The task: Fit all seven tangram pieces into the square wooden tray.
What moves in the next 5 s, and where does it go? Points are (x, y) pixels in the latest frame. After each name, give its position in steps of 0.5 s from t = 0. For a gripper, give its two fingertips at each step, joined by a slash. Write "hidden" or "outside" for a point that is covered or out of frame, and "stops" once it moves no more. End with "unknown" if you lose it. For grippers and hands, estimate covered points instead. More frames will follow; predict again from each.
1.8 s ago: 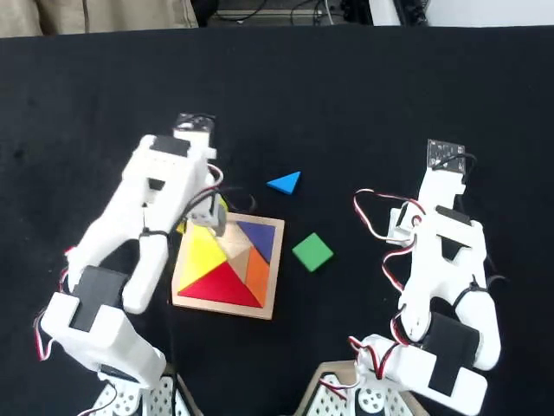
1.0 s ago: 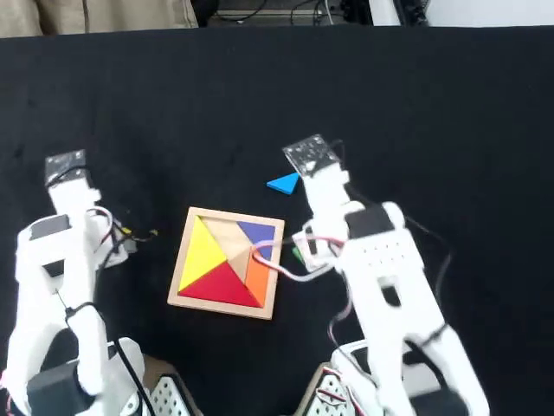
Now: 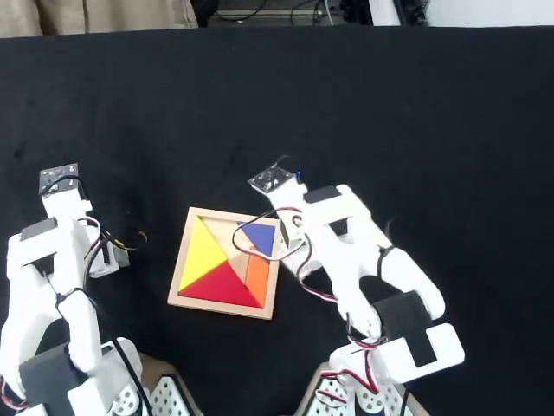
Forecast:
right gripper: (323, 244)/(299, 259) (319, 242)/(299, 256) (290, 239)/(269, 253) (260, 237)/(239, 251) (245, 236)/(224, 250) (244, 236)/(223, 251) (244, 236)/(222, 251) (244, 231)/(222, 246) (239, 222)/(218, 238) (244, 209)/(226, 225) (266, 188)/(255, 208)

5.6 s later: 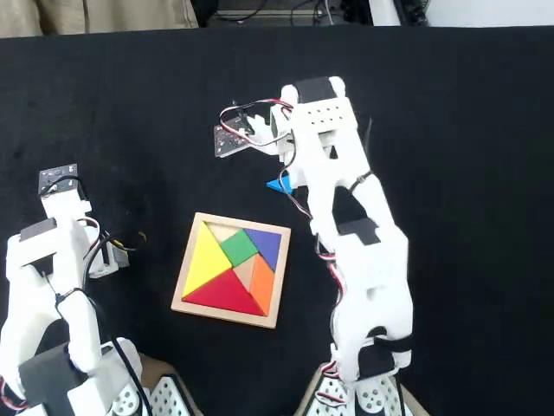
right gripper: (293, 164)/(289, 187) (288, 169)/(287, 192) (287, 172)/(286, 193) (288, 173)/(287, 193) (289, 174)/(287, 193) (288, 175)/(285, 193) (285, 176)/(283, 193) (281, 176)/(281, 192) (280, 175)/(280, 190) (266, 189)/(263, 204) (247, 207)/(241, 222)

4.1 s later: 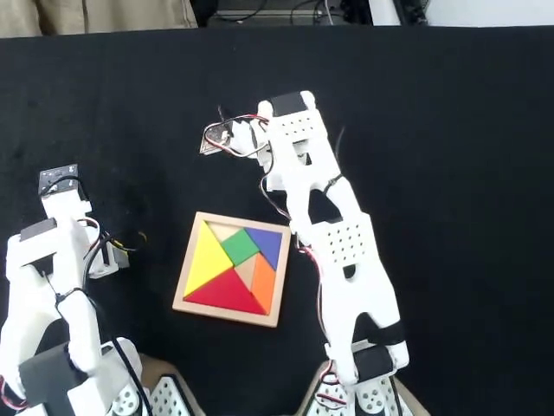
right gripper: (280, 174)/(280, 190) (262, 193)/(258, 208) (244, 211)/(236, 226) (229, 223)/(219, 238) (226, 224)/(217, 240) (229, 229)/(220, 244) (233, 234)/(225, 249) (236, 213)/(226, 225) (230, 196)/(220, 208) (220, 194)/(211, 207) (246, 289)/(239, 302)

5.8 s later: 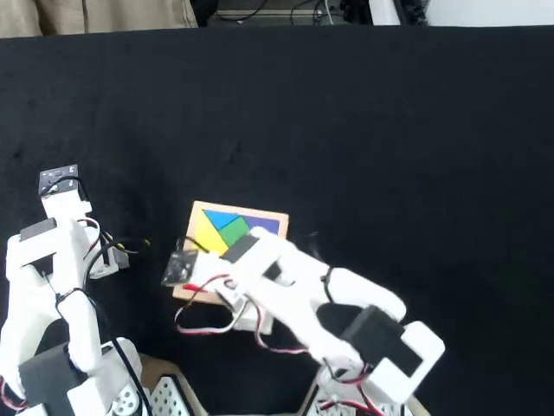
left gripper: (125, 257)/(119, 260) (125, 257)/(119, 260) (117, 231)/(110, 234) (115, 192)/(106, 196) (138, 227)/(131, 231) (156, 258)/(148, 262) (163, 272)/(156, 276) stops
right gripper: (267, 313)/(262, 324) (271, 303)/(266, 313) (288, 255)/(281, 266) (333, 189)/(324, 197) (345, 208)/(337, 210) (355, 256)/(347, 258) (358, 280)/(349, 280) stops

